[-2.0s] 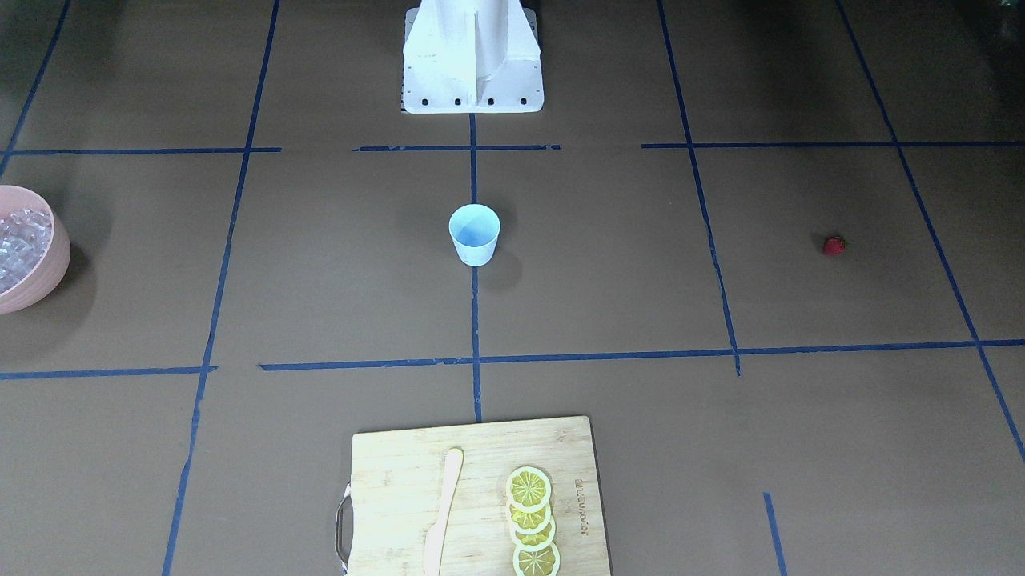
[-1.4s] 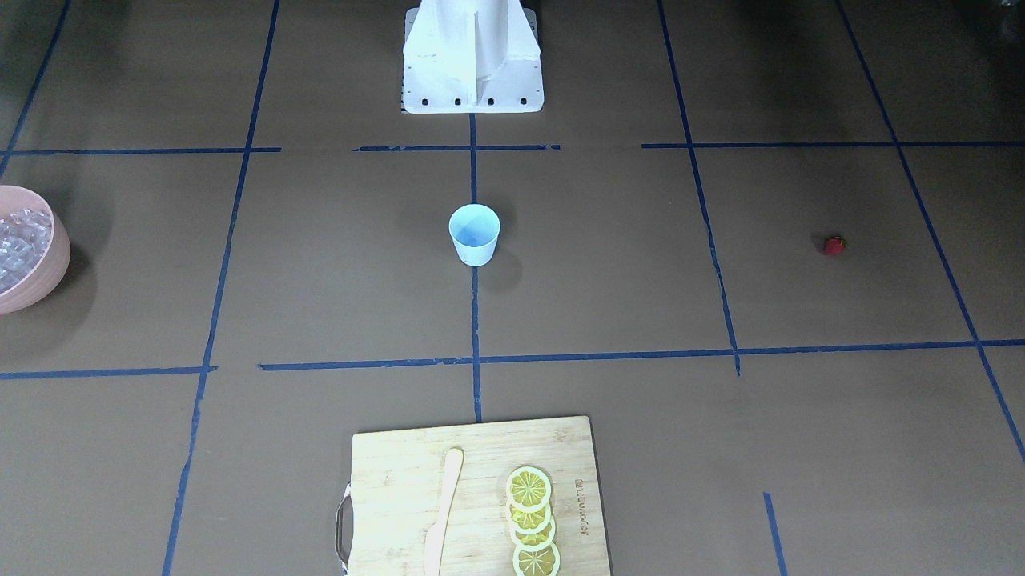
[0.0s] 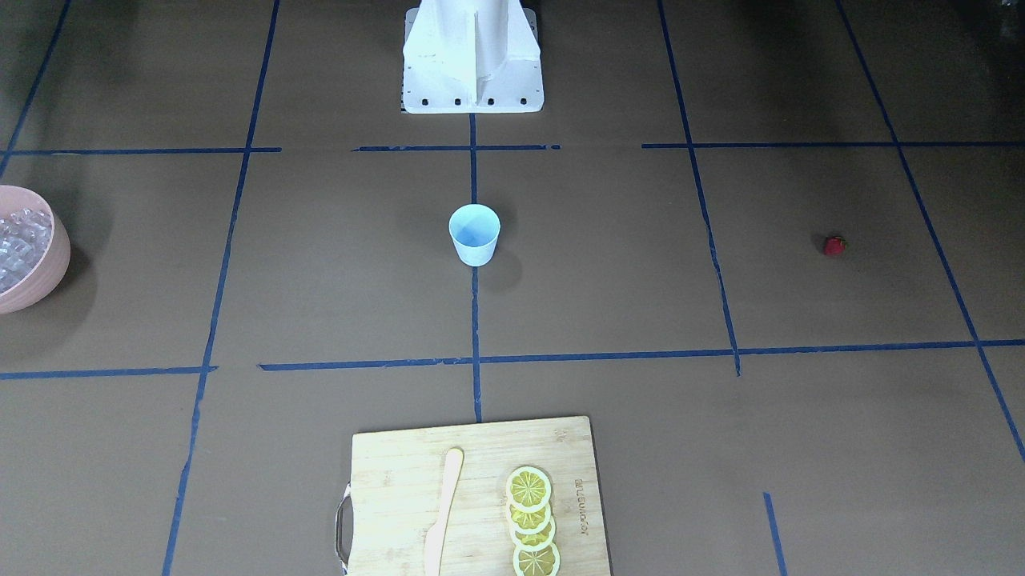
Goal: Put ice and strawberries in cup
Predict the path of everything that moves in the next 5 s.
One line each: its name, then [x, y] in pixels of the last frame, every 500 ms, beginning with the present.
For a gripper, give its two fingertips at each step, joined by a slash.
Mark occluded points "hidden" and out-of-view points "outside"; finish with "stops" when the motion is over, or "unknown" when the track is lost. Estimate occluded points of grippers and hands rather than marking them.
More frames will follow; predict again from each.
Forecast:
clear ice cube: hidden hidden hidden hidden hidden hidden hidden hidden hidden [145, 253] [363, 193]
robot's right gripper: outside outside outside [5, 261]/outside [6, 264]/outside outside outside outside [76, 259]/[59, 264] [256, 238]/[238, 241] [422, 186]/[404, 186]

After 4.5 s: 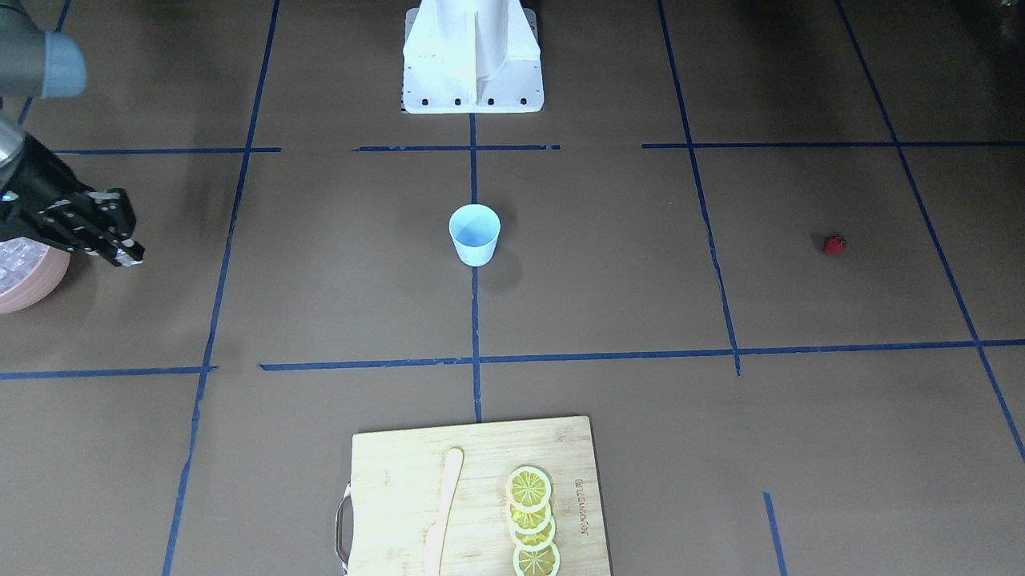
clear ice cube: [128, 258] [345, 198] [440, 191] [456, 217] [471, 242] stops
robot's right gripper: [240, 243]/[222, 246] [412, 188]/[393, 189] [481, 202]/[464, 201] [493, 226]/[476, 225] [505, 222]/[463, 221] [494, 203]/[434, 208] [388, 205]/[326, 218] [231, 219]/[162, 244] [69, 206]/outside outside outside

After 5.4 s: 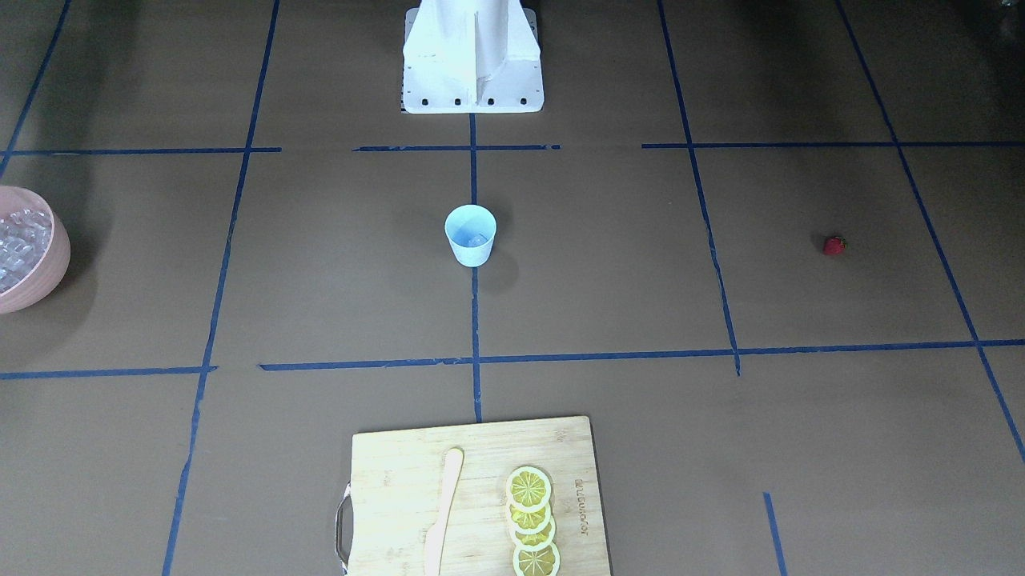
robot's right gripper: outside [6, 222]/outside [15, 228]/outside [16, 229]/outside [2, 236]/outside outside outside outside [182, 225]/[166, 229] [374, 214]/[359, 216] [463, 209]/[449, 210]

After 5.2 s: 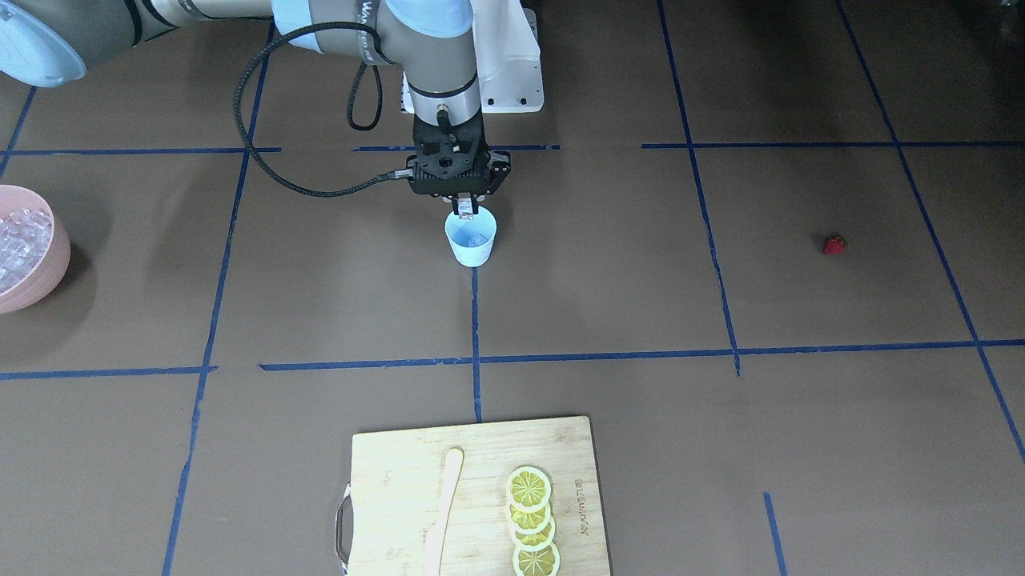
clear ice cube: [464, 208] [469, 224] [472, 240] stops
robot's right gripper: [477, 214]/[463, 215] [486, 219]/[461, 220] [497, 207]/[438, 209] [405, 191]/[343, 201] [243, 194]/[177, 213] [99, 185]/[31, 211] [14, 190]/outside [16, 208]/outside [29, 216]/outside [38, 226]/outside [24, 236]/outside

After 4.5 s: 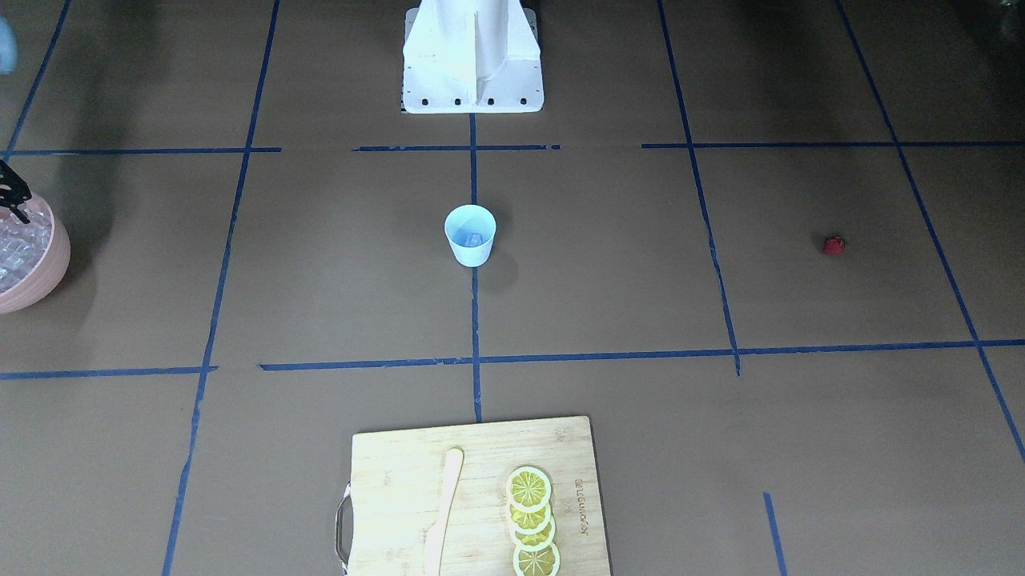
clear ice cube: hidden hidden hidden hidden hidden hidden hidden [379, 212] [444, 209] [469, 225] [469, 238]
robot's right gripper: [38, 225]/outside [26, 235]/outside [14, 238]/outside outside outside [71, 235]/[55, 239] [261, 242]/[245, 244] [408, 207]/[393, 208] [477, 210]/[463, 209] [481, 207]/[463, 207] [495, 205]/[446, 204]

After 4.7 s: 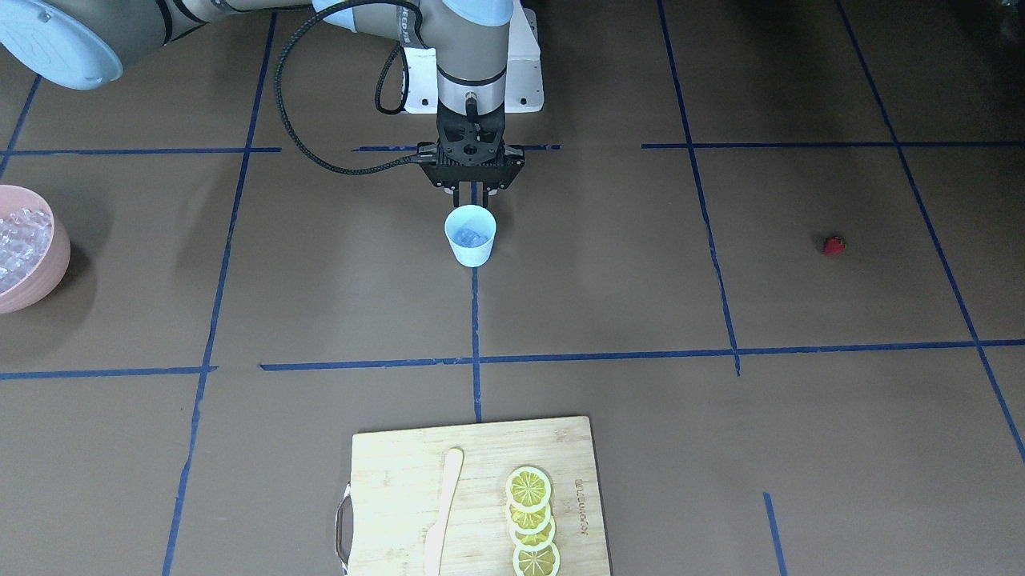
robot's left gripper: outside outside outside outside outside/[992, 207] outside/[972, 213] [960, 223]/[902, 213] [888, 228]/[835, 221] [871, 238]/[821, 230] [864, 250]/[814, 241] [865, 251]/[817, 243]
robot's right gripper: [487, 206]/[458, 206] [487, 213]/[425, 212] [351, 245]/[281, 253] [118, 268]/[36, 288] outside outside stops

